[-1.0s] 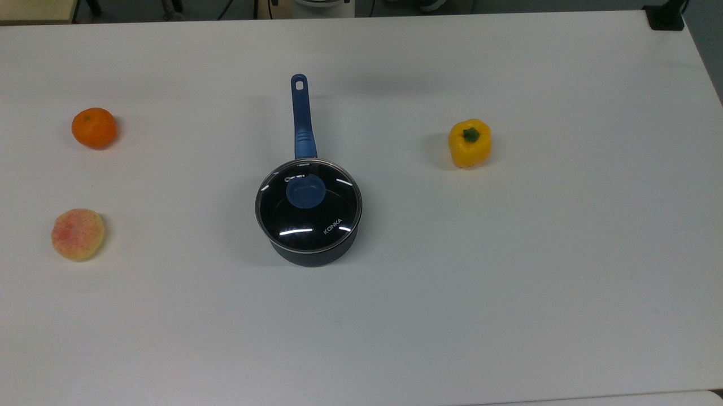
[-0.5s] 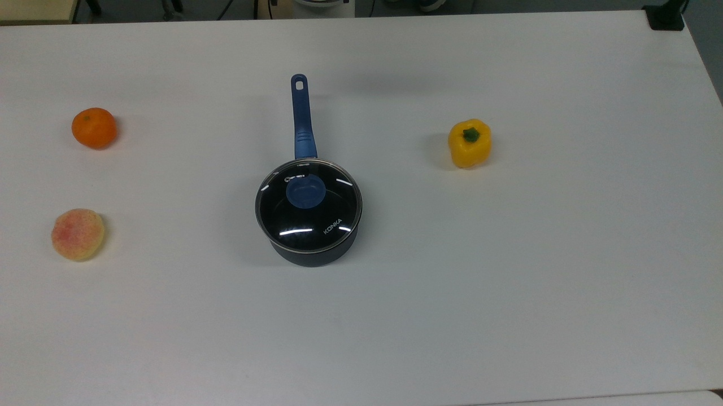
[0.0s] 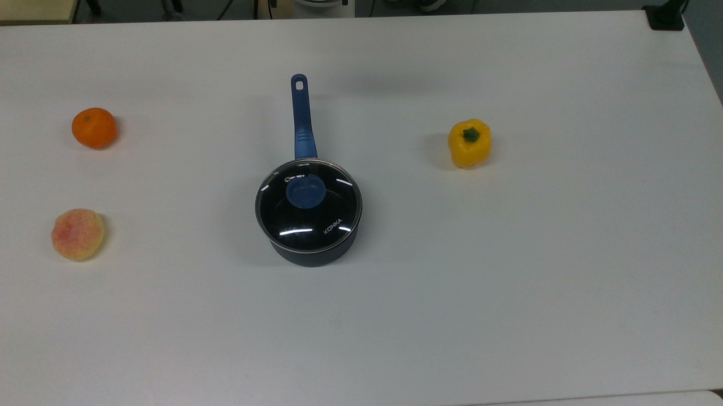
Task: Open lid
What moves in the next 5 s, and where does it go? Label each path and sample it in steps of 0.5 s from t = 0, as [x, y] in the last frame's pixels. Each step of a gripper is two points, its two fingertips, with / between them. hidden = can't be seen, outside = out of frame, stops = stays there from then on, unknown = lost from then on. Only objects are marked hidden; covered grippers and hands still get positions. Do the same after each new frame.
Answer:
glass lid with blue knob: [308, 205] [308, 205] [308, 205] [308, 205] [308, 205] [308, 205] [308, 205] [308, 205] [308, 205] [307, 206] [301, 192]
gripper: [277, 3]/[342, 1] [288, 10]/[352, 5] [306, 28]/[366, 17] [303, 57]/[364, 46] [285, 107]/[349, 100] [279, 152]/[340, 146] [281, 173]/[340, 167] [278, 191]/[335, 186] [278, 196]/[331, 191] [285, 199]/[323, 195] [280, 191]/[319, 188]

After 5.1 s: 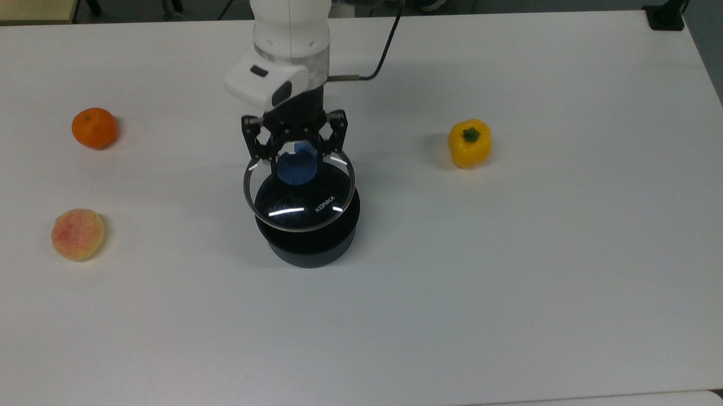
glass lid with blue knob: [299, 186] [291, 116] [283, 44] [276, 16] [263, 36] [265, 71] [270, 95] stops
gripper: [277, 176]/[317, 173] [268, 110]/[310, 107] [259, 25]/[298, 19] [258, 10]/[292, 0] [243, 32]/[275, 22] [246, 69]/[277, 62] [251, 84]/[283, 80] [244, 76]/[289, 72] [224, 13]/[277, 9] outside outside

